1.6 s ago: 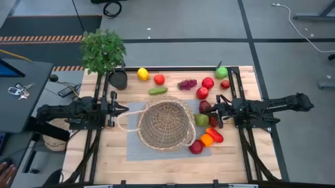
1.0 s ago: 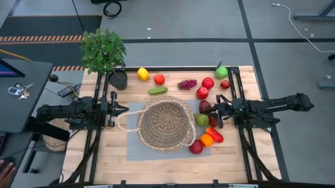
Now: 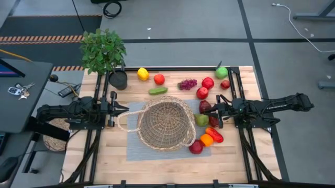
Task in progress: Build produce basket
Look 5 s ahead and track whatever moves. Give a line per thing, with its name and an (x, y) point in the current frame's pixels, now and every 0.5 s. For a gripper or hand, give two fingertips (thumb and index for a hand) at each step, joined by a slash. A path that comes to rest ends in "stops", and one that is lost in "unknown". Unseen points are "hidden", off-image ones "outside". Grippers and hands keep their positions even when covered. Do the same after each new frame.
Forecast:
robot's left gripper: (129, 108)/(129, 109) (129, 108)/(129, 109) (127, 105)/(127, 106) (126, 101)/(125, 102) (127, 89)/(127, 89) (128, 79)/(128, 79) (145, 78)/(146, 79) (152, 76)/(153, 77) (154, 78)/(157, 84) (153, 88)/(154, 94) (156, 90)/(157, 97)

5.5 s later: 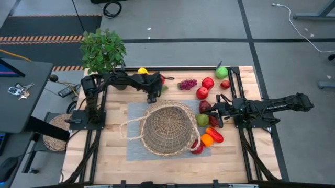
green cucumber: (159, 90) (157, 85) (154, 72) (148, 65) (151, 76) (160, 94) (167, 113) (167, 115) (165, 114) (167, 111) (169, 113)
robot's left gripper: (154, 89)/(155, 95) (152, 89)/(153, 93) (150, 72)/(152, 77) (142, 63)/(145, 68) (149, 81)/(150, 86) (158, 98)/(158, 104) (163, 114)/(162, 120) (162, 115)/(161, 122) (160, 106)/(158, 111) (163, 101)/(159, 103) (167, 102)/(165, 107)

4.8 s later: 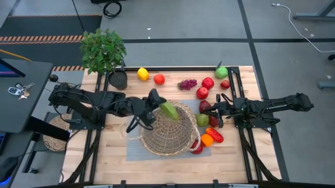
green cucumber: (169, 110) (170, 118) (169, 115) (170, 116) (173, 124) (178, 131) hidden hidden (157, 129) stops
robot's left gripper: (166, 99)/(163, 103) (168, 110)/(165, 116) (166, 112)/(163, 118) (166, 113)/(163, 119) (167, 126)/(166, 130) (168, 124)/(166, 129) (171, 124)/(167, 127) (169, 126)/(164, 130) (172, 116)/(165, 124) (164, 85)/(163, 93) (154, 66)/(156, 72)

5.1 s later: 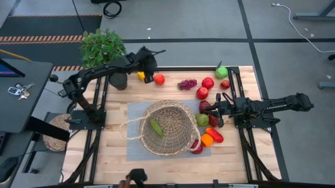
yellow bell pepper: (143, 74) (143, 74) (142, 75) (141, 81) (141, 86) (140, 87) (140, 88) (140, 88) (140, 86) (145, 77) (158, 85)
human hand: (122, 182)/(129, 177) (120, 179)/(125, 172) (118, 178)/(122, 169) outside outside outside outside outside outside outside outside
robot's left gripper: (152, 65)/(154, 72) (146, 69)/(150, 79) (141, 69)/(146, 78) (141, 76)/(144, 84) (143, 77)/(145, 85) (139, 82)/(144, 91) (137, 84)/(143, 93) (137, 84)/(143, 93) (138, 83)/(143, 91) (143, 73)/(148, 83) (157, 77)/(159, 88)

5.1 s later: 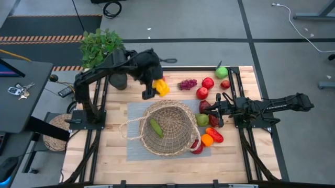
yellow bell pepper: (161, 87) (161, 103) (168, 118) (168, 118) (168, 119) (172, 119) (178, 120) (176, 122) (173, 124) (171, 126) (171, 128)
robot's left gripper: (158, 80)/(159, 92) (160, 95)/(158, 108) (168, 107)/(164, 123) (173, 120)/(164, 131) (172, 117)/(161, 121) (173, 120)/(161, 121) (183, 121)/(172, 123) (176, 119)/(167, 126) (175, 117)/(167, 126) (174, 121)/(166, 130) (174, 120)/(167, 131)

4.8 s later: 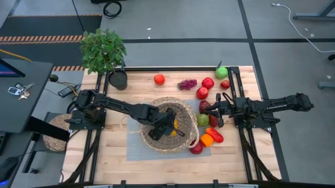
robot's left gripper: (173, 122)/(166, 132) (173, 120)/(167, 131) (173, 121)/(166, 133) (176, 116)/(169, 128) (179, 89)/(177, 106) (163, 60)/(169, 74) (152, 62)/(159, 71) (160, 68)/(165, 76) (159, 72)/(165, 80) (156, 79)/(162, 86) (157, 79)/(162, 87)

